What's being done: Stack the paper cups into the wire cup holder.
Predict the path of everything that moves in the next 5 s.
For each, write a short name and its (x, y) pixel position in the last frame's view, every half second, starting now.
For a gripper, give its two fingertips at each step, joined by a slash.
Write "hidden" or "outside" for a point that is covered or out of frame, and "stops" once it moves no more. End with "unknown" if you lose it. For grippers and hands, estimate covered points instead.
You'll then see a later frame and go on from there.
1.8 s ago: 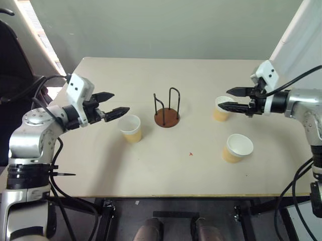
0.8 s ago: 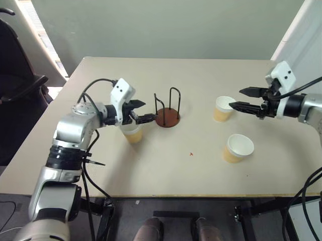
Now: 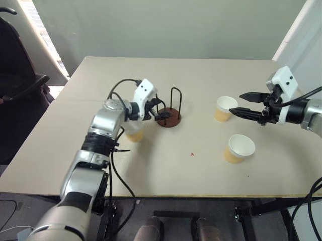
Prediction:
wire cup holder with wooden base: (168, 110) (171, 112) (174, 113) (184, 117) (197, 137) (196, 146) stops
yellow and white paper cup: (224, 109) (224, 109) (224, 109) (224, 109) (224, 109) (224, 109) (224, 109) (225, 109) (226, 110) (223, 111) (215, 113)
left gripper: (163, 101)/(172, 114) (169, 104)/(176, 113) (176, 106)/(180, 111) (187, 112)/(189, 115) (200, 131)/(202, 134) (197, 141)/(199, 151) (185, 132)/(187, 150) (177, 123)/(178, 144) (173, 116)/(176, 137) (169, 114)/(173, 135) (169, 116)/(172, 137)
right gripper: (239, 96)/(228, 109) (242, 96)/(231, 110) (245, 97)/(234, 111) (261, 96)/(249, 111) (259, 103)/(249, 119) (246, 100)/(237, 117) (235, 99)/(229, 116) (226, 101)/(222, 116) (225, 105)/(222, 116) (223, 109)/(219, 117) (216, 114)/(213, 122)

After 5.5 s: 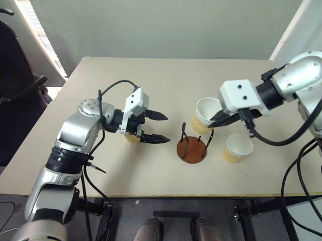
yellow and white paper cup: (206, 115) (198, 132) (195, 139) stops
yellow and white paper cup: (131, 129) (131, 129) (131, 129) (131, 129) (136, 124) (149, 113) (161, 103) (177, 104) (194, 115) (200, 125) (198, 134)
left gripper: (169, 119)/(171, 140) (168, 117)/(171, 139) (158, 118)/(160, 139) (143, 121)/(143, 142) (142, 119)/(142, 138) (153, 108)/(153, 128) (164, 97)/(165, 117) (180, 97)/(179, 118) (200, 107)/(194, 129) (211, 114)/(201, 137) (216, 120)/(202, 142)
right gripper: (210, 119)/(207, 127) (199, 120)/(204, 139) (196, 114)/(202, 138) (199, 105)/(201, 129) (204, 103)/(204, 127) (213, 108)/(213, 131) (223, 113)/(222, 135) (230, 116)/(228, 139) (234, 116)/(231, 140) (238, 117)/(234, 142) (241, 119)/(236, 143)

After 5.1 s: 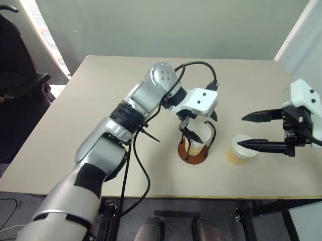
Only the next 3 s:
yellow and white paper cup: (239, 148) (239, 148) (239, 148) (239, 148) (238, 149) (227, 106) (207, 111)
left gripper: (217, 121)/(203, 143) (200, 111)/(190, 135) (179, 105)/(174, 130) (170, 103)/(167, 129) (168, 104)/(165, 130) (167, 109)/(163, 135) (167, 111)/(163, 136)
right gripper: (242, 119)/(237, 143) (244, 126)/(239, 149) (244, 137)/(240, 158) (241, 143)/(236, 164) (236, 150)/(232, 162) (228, 111)/(223, 119) (210, 117)/(207, 125)

